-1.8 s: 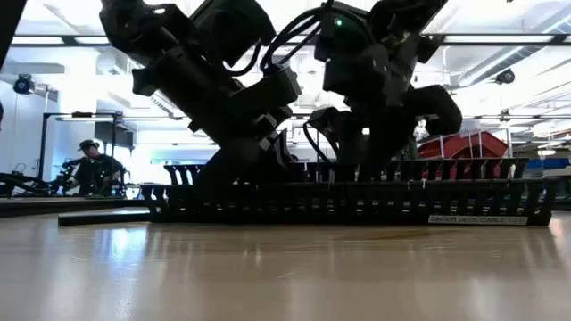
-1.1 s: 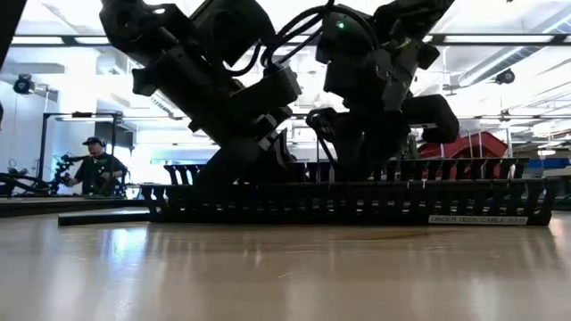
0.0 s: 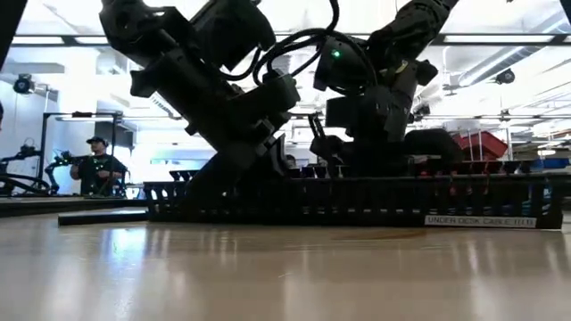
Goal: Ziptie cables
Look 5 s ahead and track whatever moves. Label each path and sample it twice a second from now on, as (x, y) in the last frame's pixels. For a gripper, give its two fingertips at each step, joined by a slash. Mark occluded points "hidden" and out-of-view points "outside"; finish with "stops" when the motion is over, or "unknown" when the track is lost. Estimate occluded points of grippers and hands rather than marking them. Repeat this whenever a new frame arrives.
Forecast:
black slotted cable duct: (356, 198) (344, 201) (341, 201) (340, 201) (346, 202) (343, 201) (332, 201) (325, 201) (320, 202) stops
left gripper: (267, 216)/(294, 202) (257, 217)/(278, 206) (256, 217)/(277, 206) (255, 217)/(275, 206) (251, 218)/(273, 207) (255, 217)/(276, 206) (258, 216)/(275, 206) (259, 216)/(273, 206) stops
right gripper: (348, 205)/(340, 201) (356, 205)/(348, 201) (352, 204)/(344, 200) (347, 203)/(339, 199) (339, 205)/(331, 200) (354, 200)/(346, 196) (350, 151)/(344, 146) (336, 127)/(331, 122) (329, 144)/(324, 137) (326, 177)/(320, 172) (359, 200)/(352, 195)

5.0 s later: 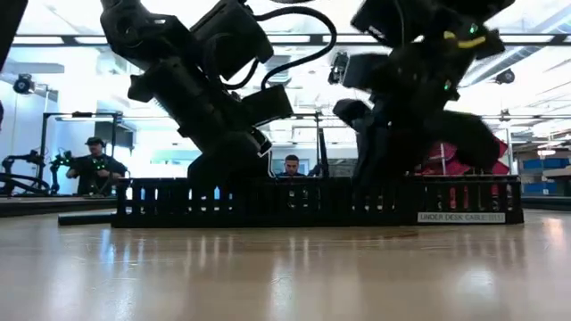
black cable: (319, 185) (316, 191) (314, 197) (311, 202) (310, 204) (310, 205) (310, 206) (299, 208) (287, 210) stops
left gripper: (263, 216)/(274, 206) (263, 216)/(274, 206) (263, 216)/(274, 206) (263, 216)/(274, 206) (263, 216)/(274, 206) (263, 216)/(274, 206) (263, 216)/(274, 206) (264, 216)/(274, 206) (268, 211)/(276, 202) (275, 199)/(282, 192) (281, 187)/(288, 182)
right gripper: (359, 200)/(352, 195) (341, 192)/(335, 187) (324, 183)/(319, 179) (327, 182)/(321, 178) (336, 159)/(331, 154) (337, 174)/(330, 168) (336, 173)/(329, 167) (336, 175)/(330, 169) (341, 177)/(335, 172) (348, 139)/(342, 134) (355, 101)/(349, 96)

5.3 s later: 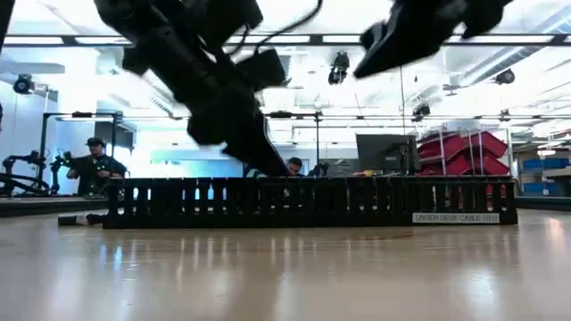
black slotted cable duct: (310, 202) (310, 202) (310, 202) (310, 202) (310, 202) (308, 203) (298, 203) stops
black cable: (282, 210) (282, 210) (282, 210) (282, 210) (282, 210) (280, 211) (270, 212) (267, 212) stops
left gripper: (285, 180)/(292, 176) (254, 186)/(261, 182) (233, 190)/(241, 187) (216, 198)/(223, 195) (186, 213)/(195, 210) (186, 214)/(194, 210) (193, 207)/(201, 204) (174, 184)/(180, 181) (142, 161)/(147, 157) (133, 165)/(139, 160) (145, 157)/(141, 139)
right gripper: (359, 78)/(353, 73) (341, 77)/(336, 71) (319, 81)/(315, 76) (308, 102)/(303, 97) (316, 129)/(310, 123) (305, 124)/(300, 118) (271, 129)/(267, 123) (218, 165)/(212, 159) (153, 181)/(149, 176) (169, 203)/(161, 199) (182, 209)/(175, 204)

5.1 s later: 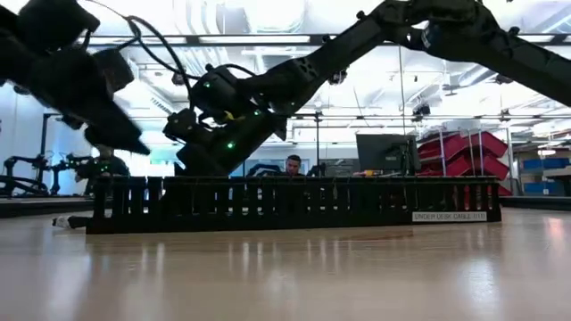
long black duct cover: hidden (275, 166) (316, 171) (346, 195) (326, 236) (290, 281) (290, 284) (290, 284) (290, 282) (292, 279) (294, 276)
left gripper: (148, 155)/(142, 133) (170, 125)/(154, 96) (181, 129)/(165, 101) (223, 144)/(215, 117) (248, 145)/(245, 121) (251, 142)/(246, 122) (127, 92)/(134, 88) (5, 178)/(9, 169) (0, 256)/(8, 241) (0, 265)/(17, 250) (0, 263)/(22, 248)
right gripper: (184, 209)/(177, 204) (194, 182)/(187, 178) (239, 92)/(232, 88) (289, 39)/(283, 35) (318, 49)/(311, 44) (337, 69)/(328, 62) (180, 103)/(171, 92) (123, 194)/(114, 184) (118, 240)/(110, 228) (114, 247)/(105, 231) (112, 253)/(103, 234)

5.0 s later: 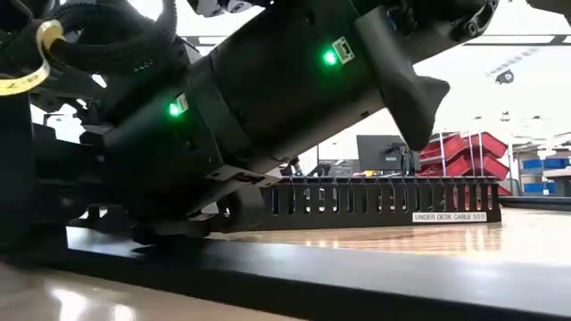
black slotted cable duct: (291, 203) (291, 203) (291, 203) (291, 203) (307, 203) (297, 202) (175, 203) (172, 203) (172, 203) (169, 203) (164, 203)
black cable: hidden hidden (261, 212) (261, 212) (277, 212) (275, 211) hidden hidden hidden hidden hidden
long black duct cover: (294, 276) (299, 256) hidden hidden (317, 0) (344, 0) (366, 0) (393, 29) (415, 49) (426, 72) (430, 103)
left gripper: (0, 263)/(22, 248) (0, 259)/(9, 245) (177, 120)/(155, 89) (210, 166)/(213, 160) (214, 212)/(225, 195) (152, 223)/(164, 202) (52, 214)/(93, 202) (136, 131)/(150, 123) (205, 134)/(201, 116) (228, 169)/(223, 153) (253, 199)/(243, 182)
right gripper: (112, 253)/(103, 234) (120, 251)/(112, 232) (161, 11)/(151, 4) outside (269, 10)/(263, 4) (272, 26)/(267, 17) (319, 16)/(314, 5) (307, 84)/(300, 75) (310, 93)/(304, 82) (317, 100)/(312, 88) (319, 132)/(313, 121)

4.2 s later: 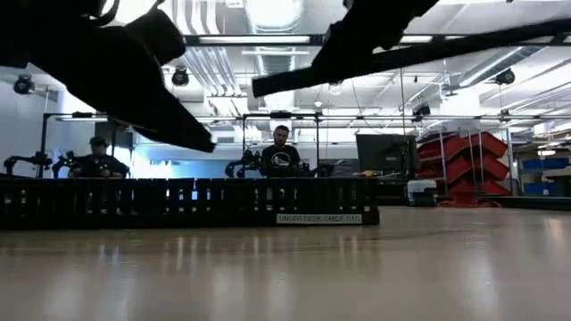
black slotted cable duct: (172, 203) (167, 203) (163, 203) (155, 203) (145, 203) stops
long black duct cover: (424, 54) (428, 85) (431, 116) (436, 148) (441, 181) (443, 185) (445, 180) stops
left gripper: (212, 152)/(211, 136) (238, 181)/(231, 165) (264, 211)/(251, 193) (266, 223)/(252, 205) (254, 224)/(240, 206) stops
right gripper: (316, 81)/(311, 69) (318, 113)/(312, 101) (320, 144)/(314, 134) (320, 161)/(312, 151) (319, 169)/(309, 158) (314, 161)/(304, 151) (309, 148)/(299, 141) (312, 159)/(302, 150) (320, 186)/(309, 171) (309, 185)/(299, 174) (306, 185)/(299, 174)

